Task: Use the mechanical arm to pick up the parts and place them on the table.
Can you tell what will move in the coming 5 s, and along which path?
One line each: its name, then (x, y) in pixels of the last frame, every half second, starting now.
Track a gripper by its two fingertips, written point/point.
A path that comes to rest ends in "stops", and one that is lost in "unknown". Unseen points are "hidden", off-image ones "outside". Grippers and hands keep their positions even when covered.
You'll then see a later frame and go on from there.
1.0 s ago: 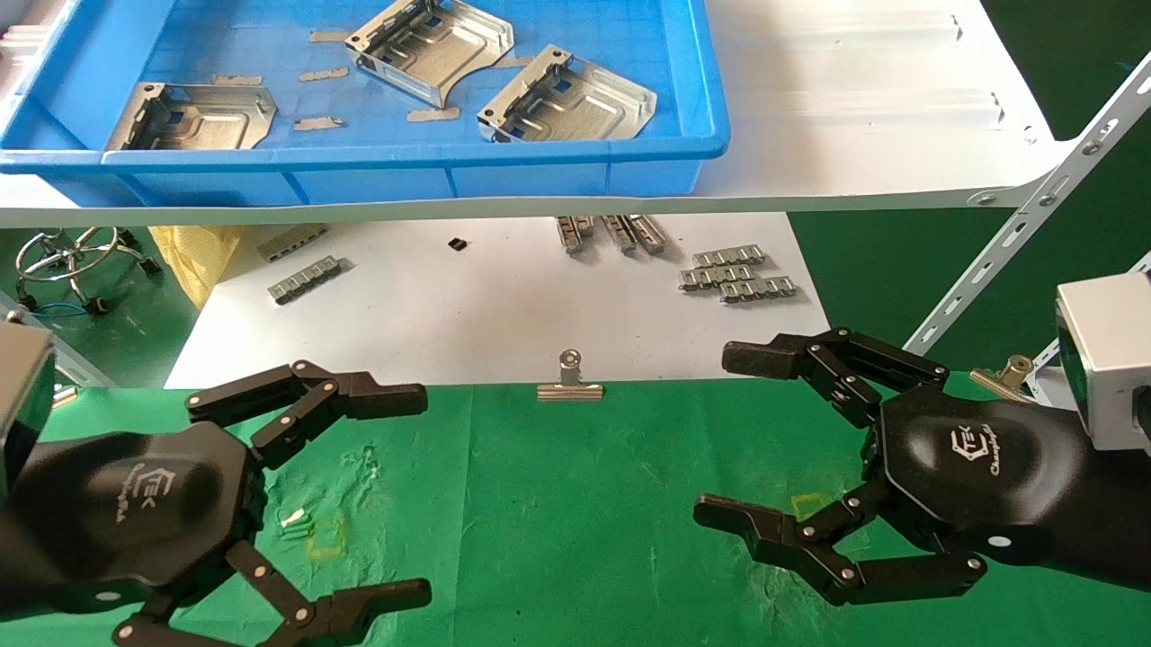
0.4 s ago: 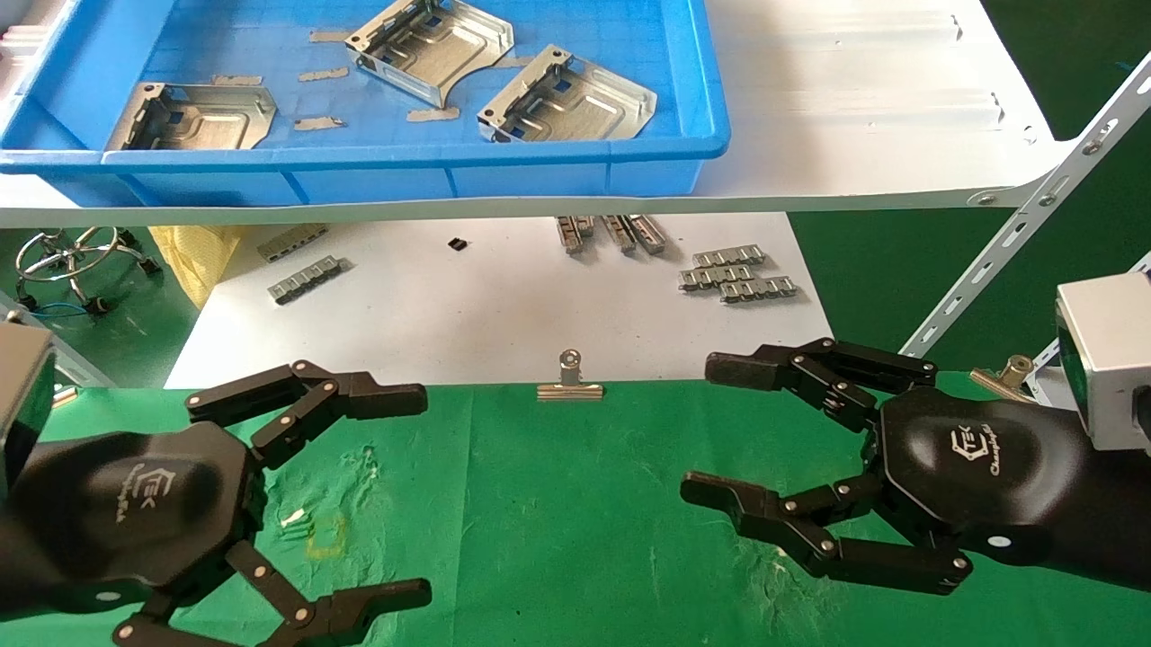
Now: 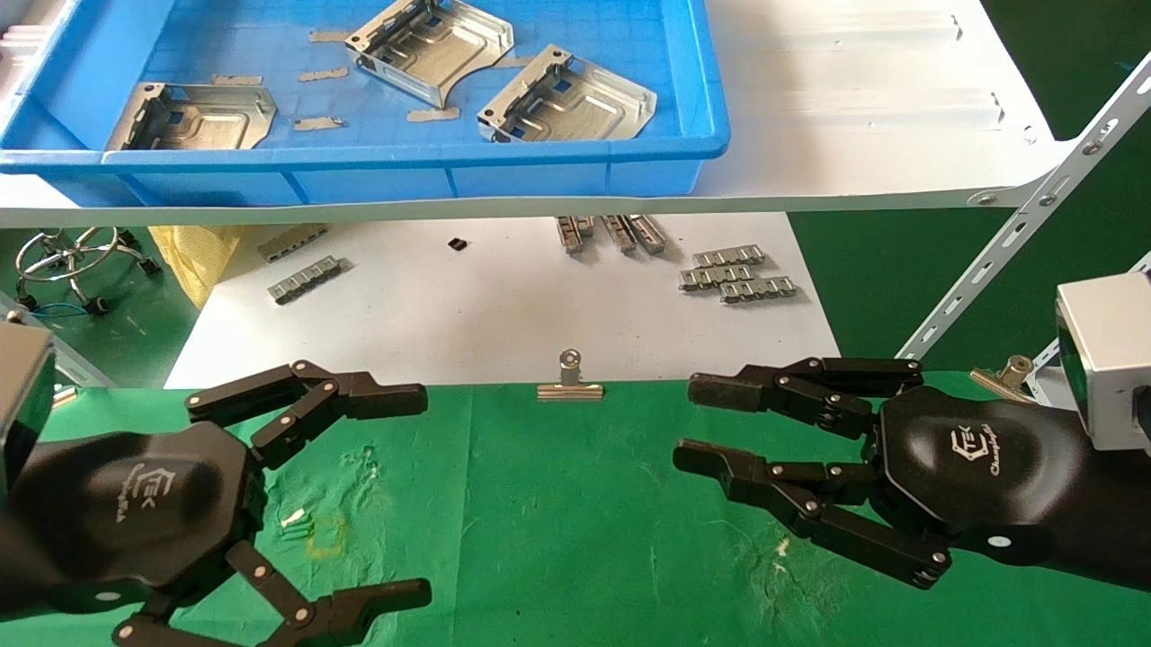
stamped metal bracket: (432, 49) (432, 49) (432, 49) (432, 49) (436, 46) (440, 34) (444, 22) (405, 113) (333, 399) (317, 526) (321, 538)
robot's left gripper: (424, 564)/(420, 405) (420, 295)/(388, 180) outside (437, 21)/outside (429, 21)/outside (422, 18)/(392, 2) outside (381, 51)/(374, 38) (331, 337)/(328, 323) (327, 476)/(327, 463) (337, 482)/(339, 465)
robot's right gripper: (686, 454)/(696, 376) (682, 423)/(685, 401) (683, 416)/(683, 408) (683, 416)/(683, 408) (683, 416)/(683, 408) (683, 416)/(683, 408) (682, 427)/(686, 398) (687, 459)/(698, 372) (701, 491)/(716, 353) (707, 501)/(723, 348) (708, 501)/(723, 348)

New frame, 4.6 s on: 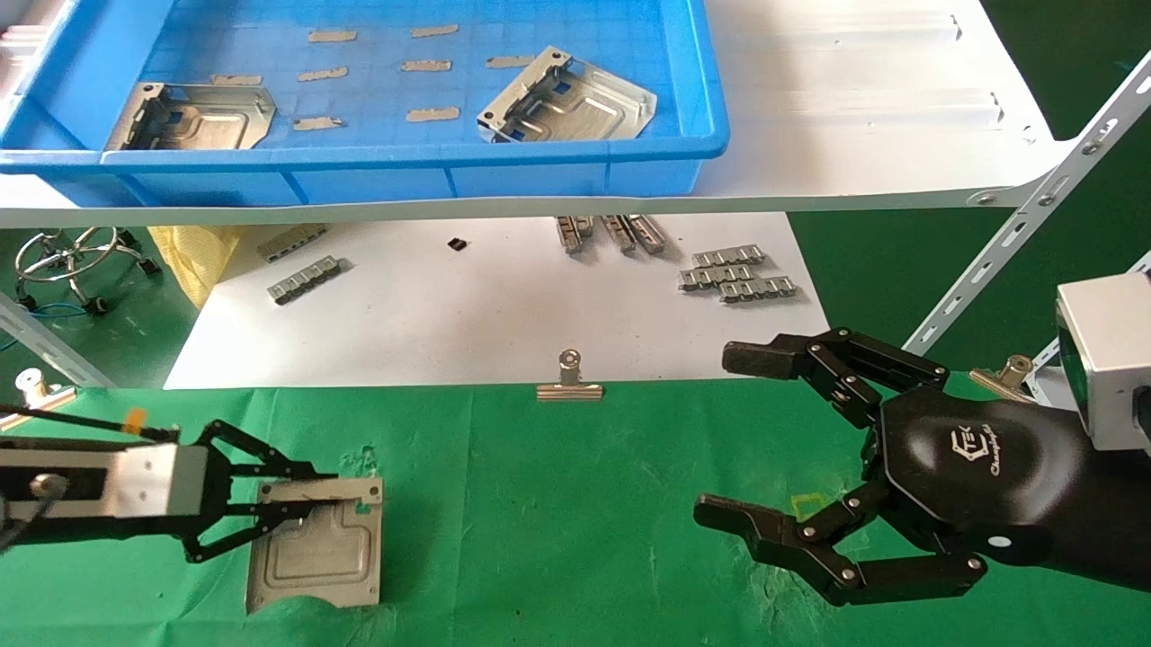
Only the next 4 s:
robot's left gripper: (328, 483)/(329, 471) (342, 474)/(343, 454) (365, 425)/(351, 387) (373, 427)/(349, 365) (386, 422)/(362, 344) (400, 435)/(379, 340) (415, 497)/(403, 369) (426, 586)/(424, 418) (425, 577)/(422, 413)

